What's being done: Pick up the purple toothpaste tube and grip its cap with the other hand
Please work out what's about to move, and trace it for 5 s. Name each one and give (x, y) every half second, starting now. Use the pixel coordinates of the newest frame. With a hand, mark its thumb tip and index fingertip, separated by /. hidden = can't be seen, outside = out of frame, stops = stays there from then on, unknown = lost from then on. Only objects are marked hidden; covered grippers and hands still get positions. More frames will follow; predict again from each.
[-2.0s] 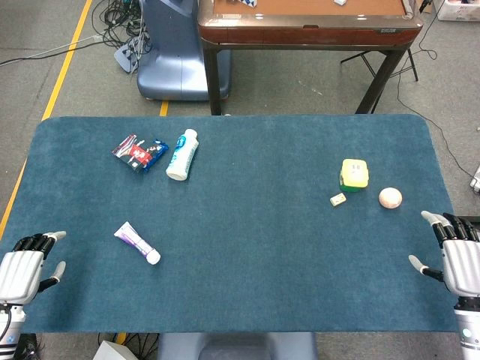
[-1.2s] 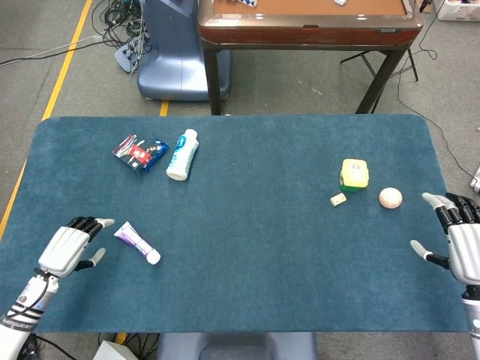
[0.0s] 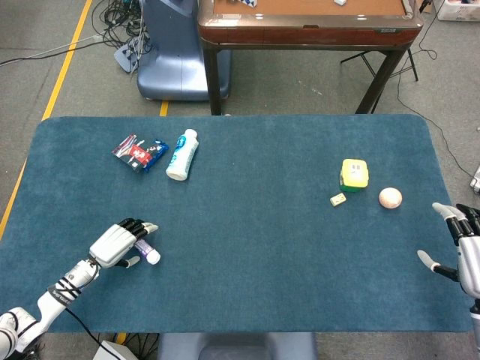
purple toothpaste tube: (137, 242) (143, 241) (143, 241) (142, 241) (141, 242) (141, 243) (143, 241) (149, 236) (169, 234) (188, 233) (197, 227)
left robot hand: (139, 258)/(157, 227) (145, 247)/(159, 217) (139, 249)/(150, 227) (135, 251)/(145, 229) (137, 254)/(146, 233) (135, 252)/(143, 233) (137, 248)/(143, 234) (144, 243)/(148, 230) (165, 241)/(169, 228) (185, 241)/(189, 227) (193, 235)/(198, 222)
right robot hand: (419, 252)/(433, 204) (424, 254)/(439, 207) (424, 255)/(440, 208) (425, 257)/(441, 210) (426, 258)/(443, 211) (427, 259)/(443, 211) (420, 257)/(435, 209) (404, 251)/(414, 203) (339, 247)/(336, 201) (266, 256)/(255, 218) (233, 257)/(223, 222)

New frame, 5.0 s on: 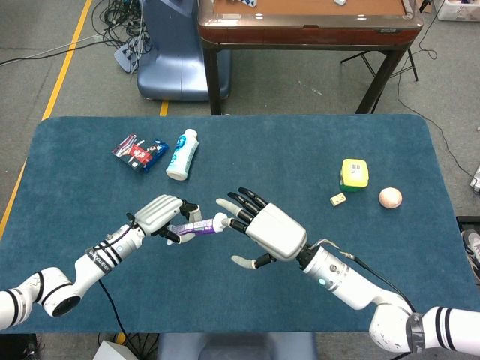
purple toothpaste tube: (197, 227) (198, 228) (196, 225) (194, 221) (191, 220) (198, 223) (203, 223) (204, 220) (202, 219) stops
left robot hand: (193, 235)/(198, 222) (196, 235)/(199, 222) (193, 232)/(196, 219) (189, 228)/(191, 215) (186, 228)/(188, 215) (195, 231)/(196, 217) (201, 231)/(202, 215) (202, 229)/(201, 213) (201, 228)/(200, 212) stops
right robot hand: (233, 257)/(223, 222) (226, 252)/(216, 217) (233, 247)/(225, 214) (233, 246)/(226, 214) (228, 252)/(217, 199) (210, 250)/(196, 191) (194, 247)/(179, 189) (187, 242)/(176, 187) (183, 240)/(172, 186) (180, 242)/(171, 190) (179, 241)/(169, 189)

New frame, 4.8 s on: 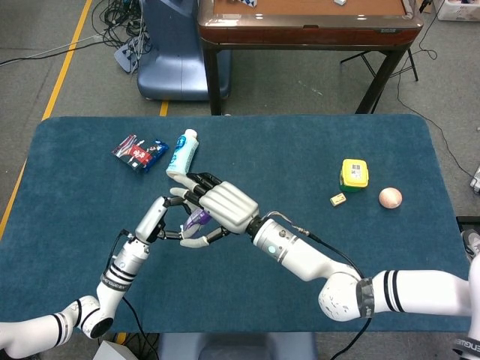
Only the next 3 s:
purple toothpaste tube: (199, 218) (199, 217) (197, 217) (198, 222) (188, 233) (185, 238) (183, 240)
left robot hand: (199, 226)/(197, 210) (199, 223)/(197, 209) (197, 222)/(195, 209) (195, 229)/(195, 216) (187, 238)/(187, 227) (175, 235)/(186, 220) (137, 222)/(146, 198)
right robot hand: (181, 242)/(171, 191) (175, 240)/(165, 187) (176, 240)/(165, 187) (195, 233)/(184, 179) (237, 223)/(231, 171) (269, 216)/(267, 166) (313, 221)/(314, 167)

